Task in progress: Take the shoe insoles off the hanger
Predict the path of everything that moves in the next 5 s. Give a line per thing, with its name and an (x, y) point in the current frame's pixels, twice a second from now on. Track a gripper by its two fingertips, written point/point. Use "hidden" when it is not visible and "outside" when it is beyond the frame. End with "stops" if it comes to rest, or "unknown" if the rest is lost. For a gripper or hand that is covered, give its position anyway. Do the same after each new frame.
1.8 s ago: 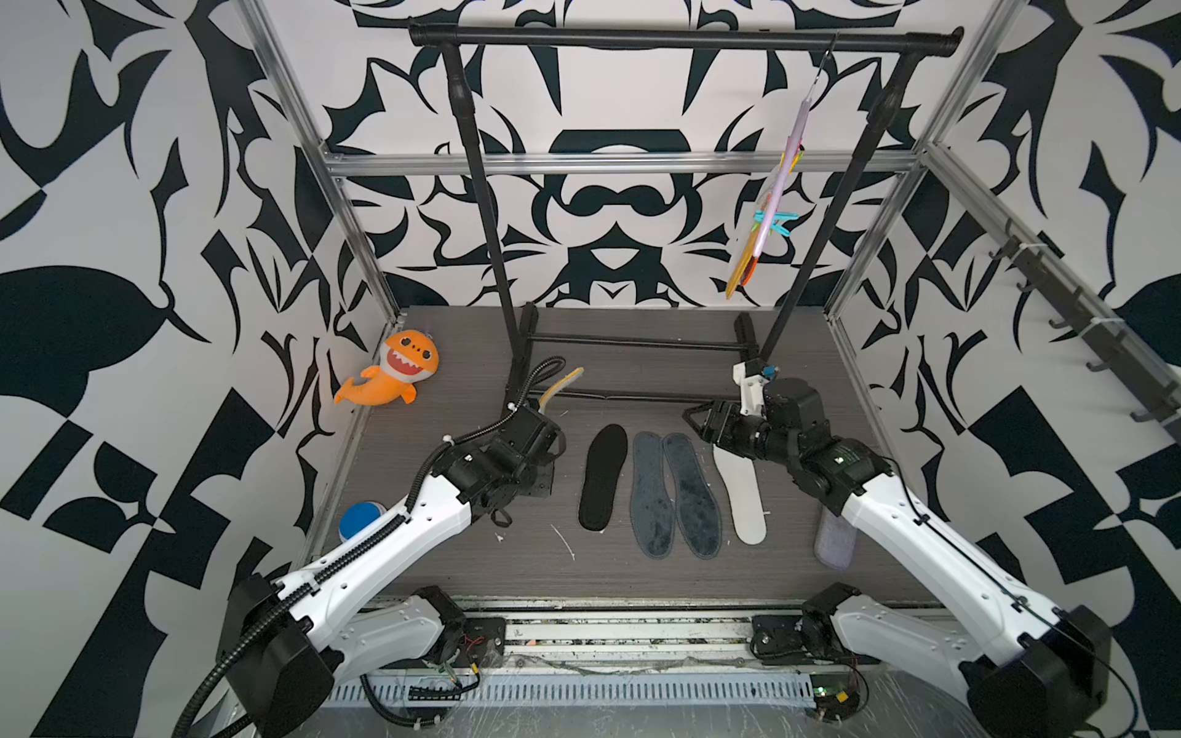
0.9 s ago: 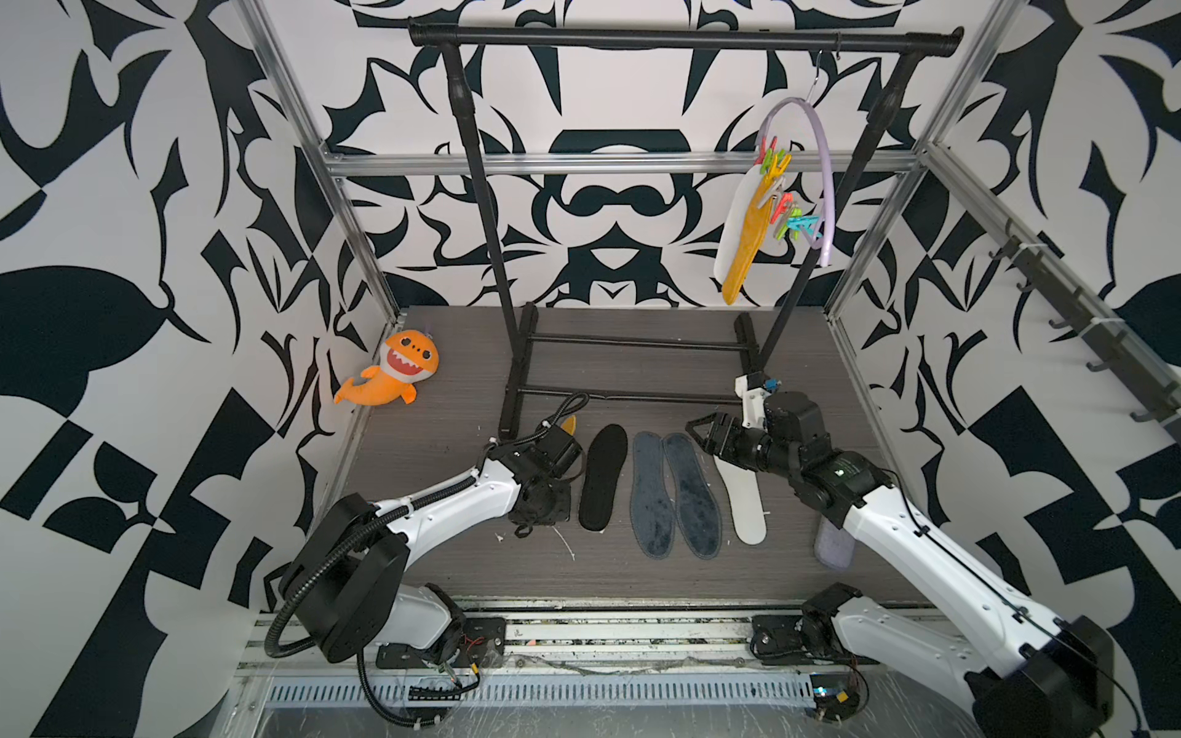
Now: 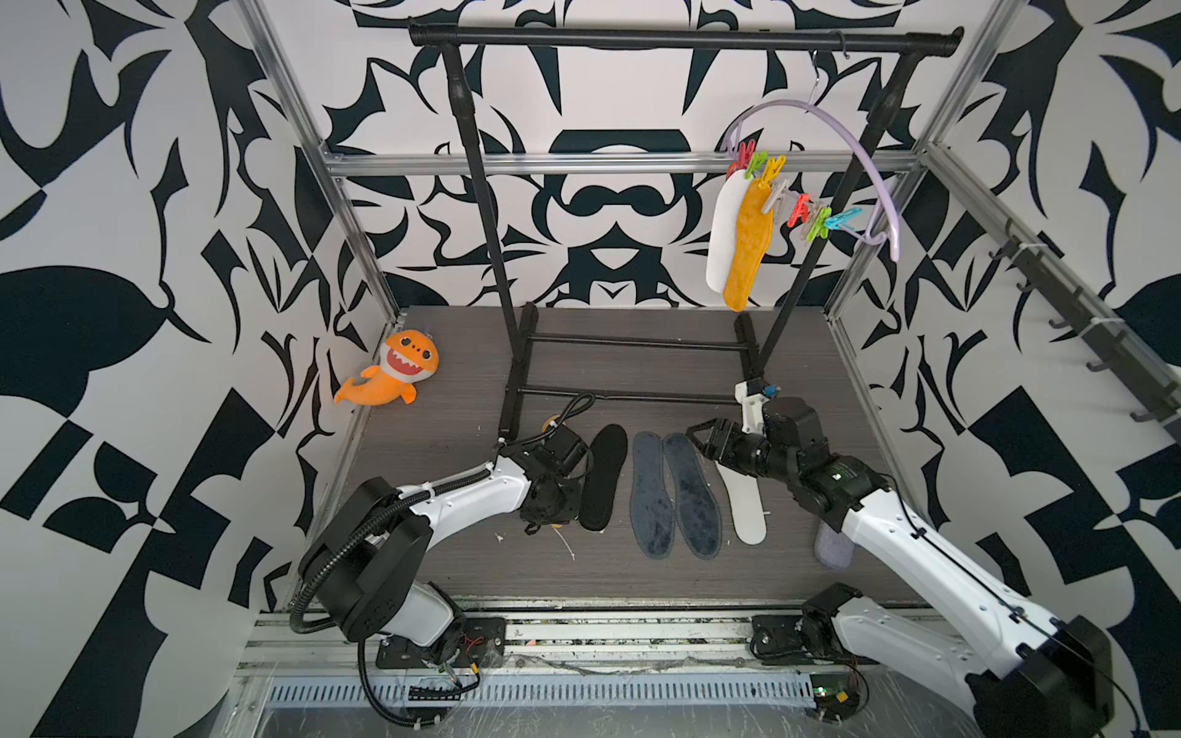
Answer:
left gripper: (557, 502)/(570, 502) (556, 503)/(577, 496) (568, 480)/(584, 461) (590, 439)/(605, 410) (625, 402)/(643, 368) (669, 371)/(688, 338) (714, 357)/(732, 323) (742, 346)/(760, 314) (748, 338)/(765, 309) (749, 331)/(764, 305) (746, 318)/(755, 304)
right gripper: (687, 430)/(705, 452) (689, 430)/(706, 453) (717, 423)/(731, 445) (750, 411)/(758, 437) (772, 399)/(776, 428) (782, 391)/(787, 420) (779, 397)/(785, 427) (778, 405)/(785, 434) (776, 408)/(783, 437) stops

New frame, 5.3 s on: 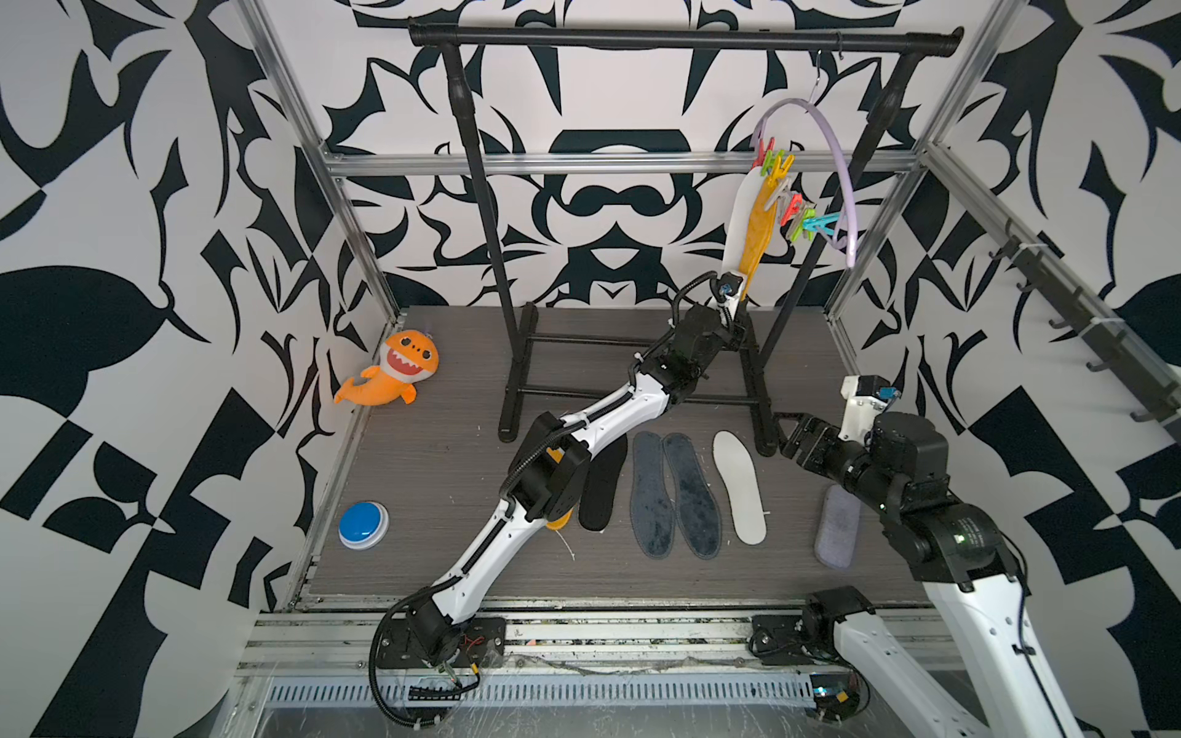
yellow insole: (760, 236) (748, 230) (737, 215) (727, 215) (720, 211) (719, 195) (716, 185) stops
lilac clip hanger: (805, 173) (801, 173) (796, 172) (776, 167) (783, 170) (792, 172) (800, 173) (790, 172) (783, 171) stops
left gripper: (742, 310)/(747, 306) (725, 313)/(730, 312) (711, 299)/(717, 299) (695, 288)/(701, 288) (682, 277)/(688, 277) (679, 257)/(684, 257) (677, 242)/(682, 242) (672, 241)/(678, 241) stops
right gripper: (775, 415)/(782, 443) (775, 411)/(782, 440) (776, 387)/(784, 415) (827, 313)/(826, 340) (851, 247)/(846, 277) (856, 193)/(837, 228) (832, 177)/(819, 217) (828, 173)/(814, 209) (820, 167)/(807, 198) (809, 171)/(802, 196) (801, 172)/(797, 192)

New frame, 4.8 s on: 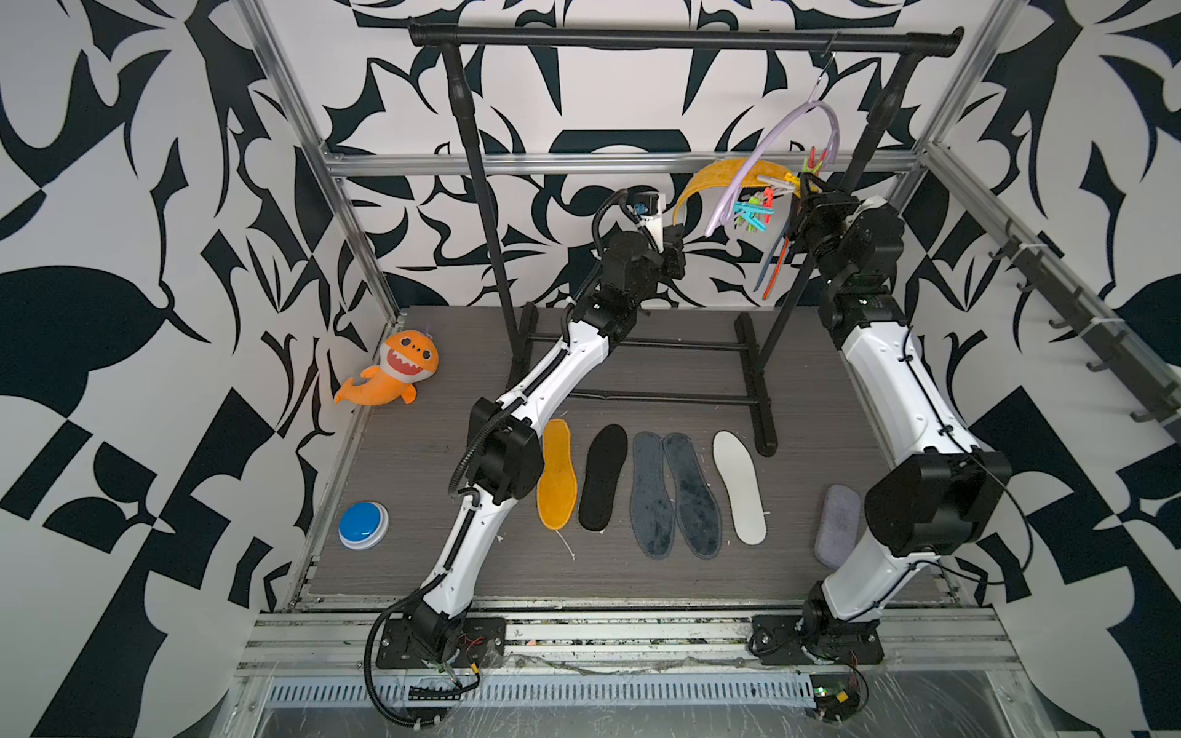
yellow insole: (716, 181) (710, 186) (700, 192) (679, 194) (657, 187) (653, 187) (643, 195) (631, 214) (612, 253) (587, 312) (547, 368)
lilac clip hanger: (775, 168) (781, 170) (788, 172) (795, 170) (797, 168) (799, 171) (795, 171) (781, 166) (770, 161) (774, 164) (786, 171)
left gripper: (670, 231)/(675, 231) (666, 238)/(672, 238) (660, 247)/(666, 247) (647, 255)/(653, 255) (635, 256)/(640, 256) (634, 261)/(639, 261) (629, 269)/(634, 269) (623, 289)/(629, 289) (603, 329)/(609, 329) (568, 374)/(574, 374) (526, 416)/(531, 416)
right gripper: (803, 173)/(799, 194) (799, 170)/(794, 189) (794, 168)/(789, 185) (789, 166)/(785, 182) (788, 162)/(782, 182) (796, 158)/(789, 186) (819, 166)/(805, 199) (847, 193)/(825, 222) (840, 261)/(832, 290) (788, 357)/(794, 385) (737, 411)/(754, 434)

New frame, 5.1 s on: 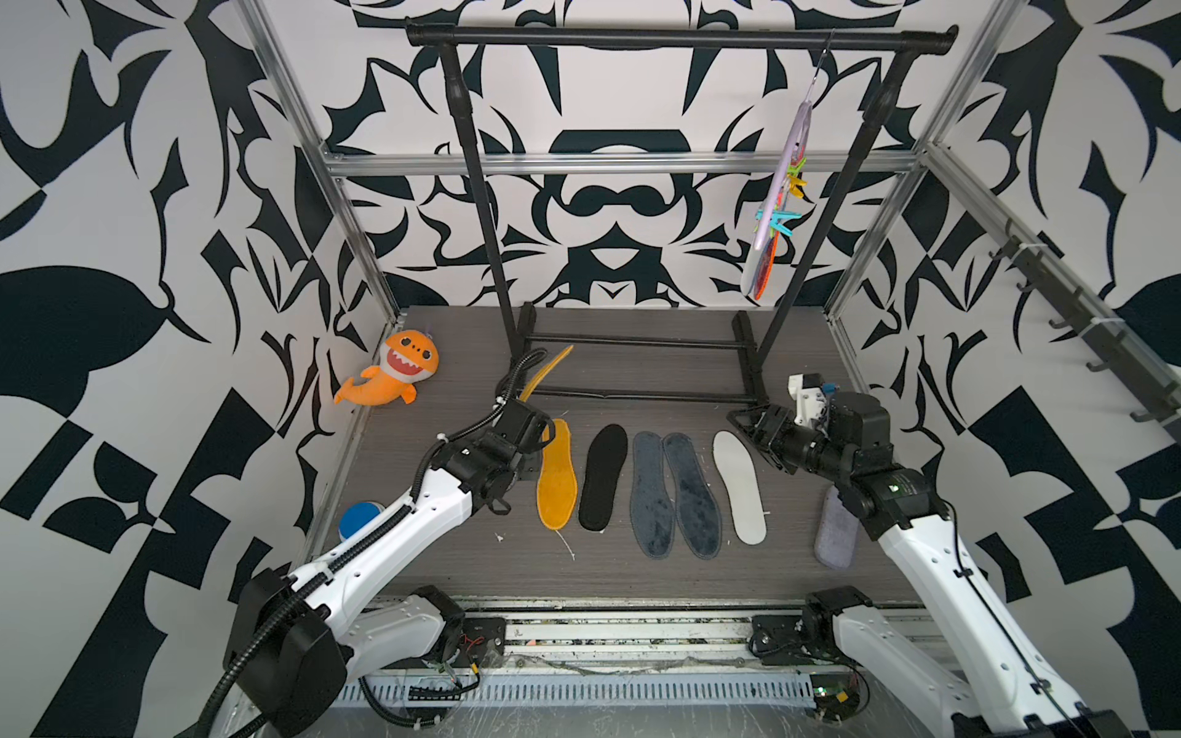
yellow insole: (537, 378) (456, 373) (469, 391) (469, 408) (467, 415) (467, 415) (467, 415) hidden (467, 415) stops
lilac clip hanger: (788, 172) (794, 172) (810, 172) (814, 166) (819, 164) (817, 164) (817, 168) (807, 170) (799, 172) (792, 171) (784, 170)
left gripper: (517, 424)/(522, 424) (454, 419)/(460, 419) (461, 430)/(467, 430) (463, 437)/(471, 437) (463, 439)/(484, 434) (476, 415)/(478, 380) (511, 377)/(520, 339) (607, 362)/(628, 324) (674, 356)/(696, 323) (698, 351)/(719, 316) (723, 345)/(742, 310)
right gripper: (729, 415)/(749, 437) (729, 417)/(749, 441) (727, 417)/(749, 441) (725, 419)/(749, 441) (727, 419)/(749, 441) (747, 406)/(760, 432) (788, 405)/(789, 428) (824, 384)/(818, 409) (827, 369)/(823, 397) (814, 383)/(815, 412) (801, 397)/(806, 428)

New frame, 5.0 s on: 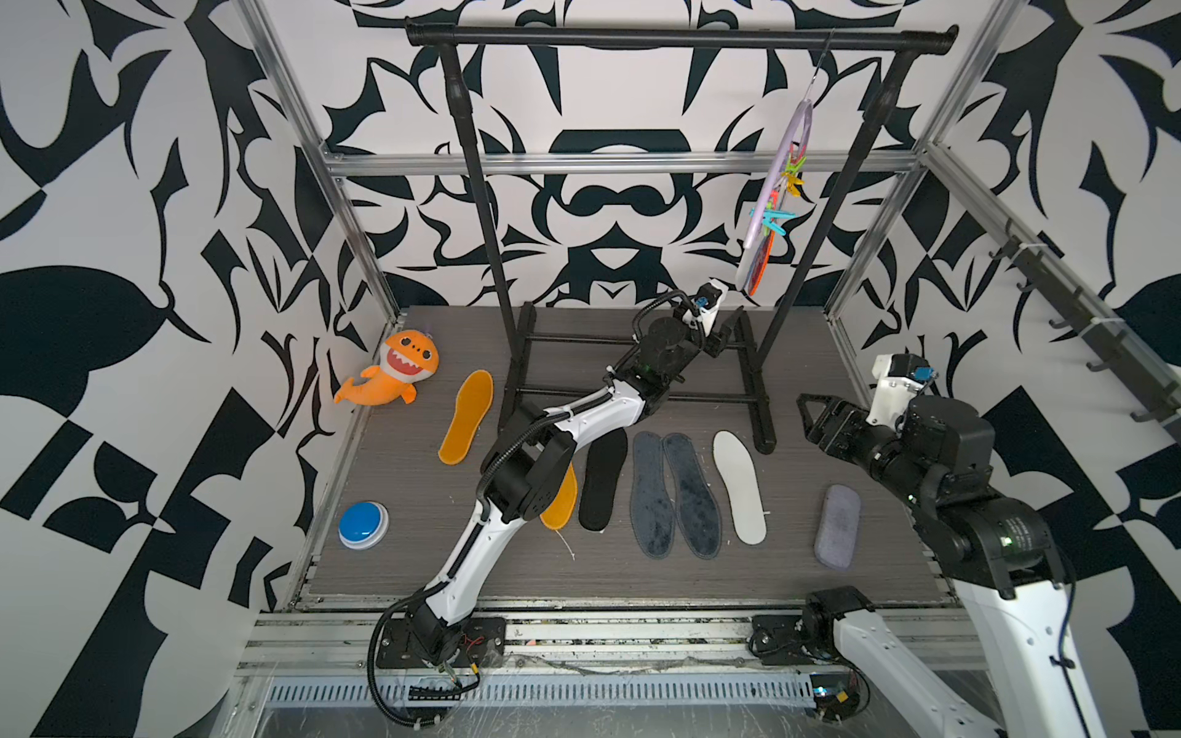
left gripper: (723, 345)/(742, 310) (732, 337)/(749, 303) (740, 330)/(757, 297) (739, 330)/(754, 298) (722, 348)/(738, 317) (651, 358)/(662, 315) (551, 395)/(550, 368) (515, 414)/(519, 390) (506, 417)/(516, 402) (506, 417)/(517, 410) (504, 417)/(515, 411)
right gripper: (801, 397)/(806, 428) (791, 396)/(797, 426) (781, 395)/(788, 425) (774, 398)/(783, 426) (775, 369)/(782, 398) (786, 349)/(784, 375) (791, 378)/(778, 402) (774, 383)/(774, 410) (761, 396)/(767, 420) (757, 409)/(767, 421) (755, 413)/(766, 421)

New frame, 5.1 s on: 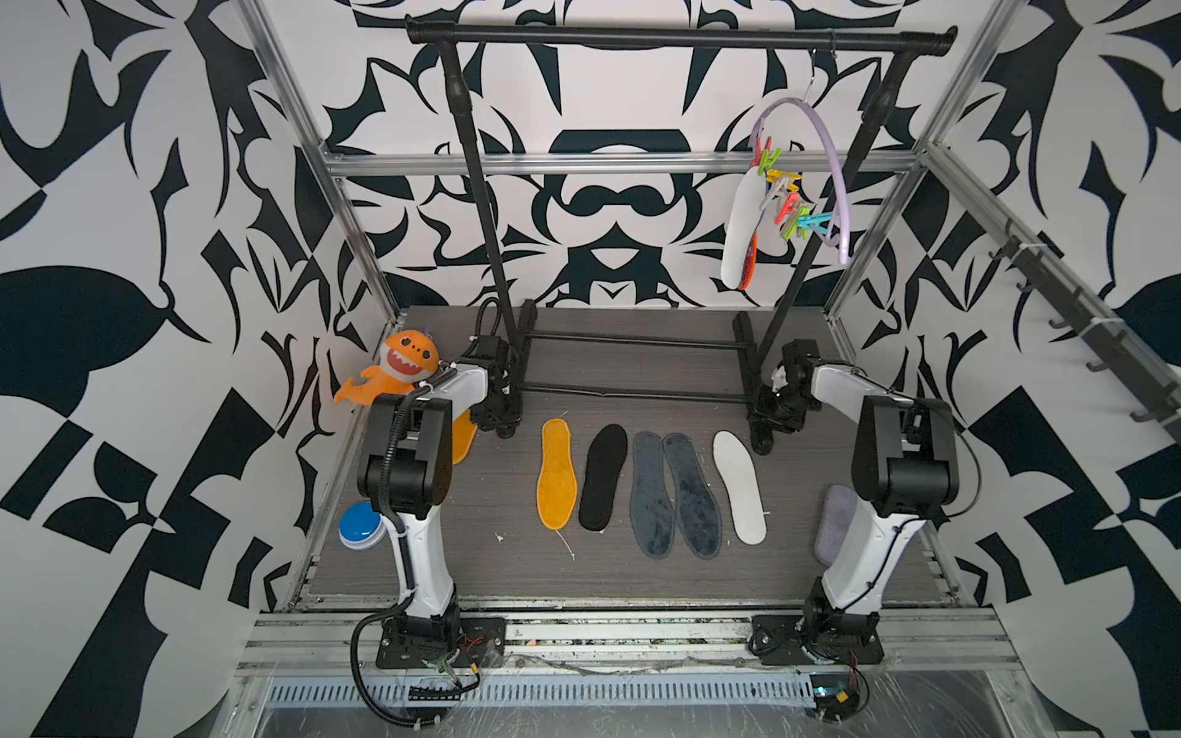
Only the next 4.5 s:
lilac clip hanger: (801, 173) (814, 188) (830, 203) (837, 199) (845, 203) (842, 201) (846, 198) (846, 199) (833, 204) (827, 207)
black garment rack: (662, 223) (662, 234) (666, 249) stops
left gripper: (504, 417)/(515, 411) (500, 434)/(513, 428) (500, 454)/(513, 448) (498, 456)/(518, 448) (514, 449)/(525, 424) (510, 433)/(512, 399) (534, 408)/(543, 368) (638, 414)/(664, 373) (709, 398)/(733, 360) (736, 373)/(758, 336)
right gripper: (755, 413)/(766, 421) (758, 428)/(770, 435) (766, 443)/(777, 450) (766, 443)/(779, 452) (785, 398)/(775, 423) (807, 389)/(802, 414) (827, 378)/(825, 404) (813, 366)/(822, 395) (802, 371)/(816, 401) (800, 384)/(816, 415)

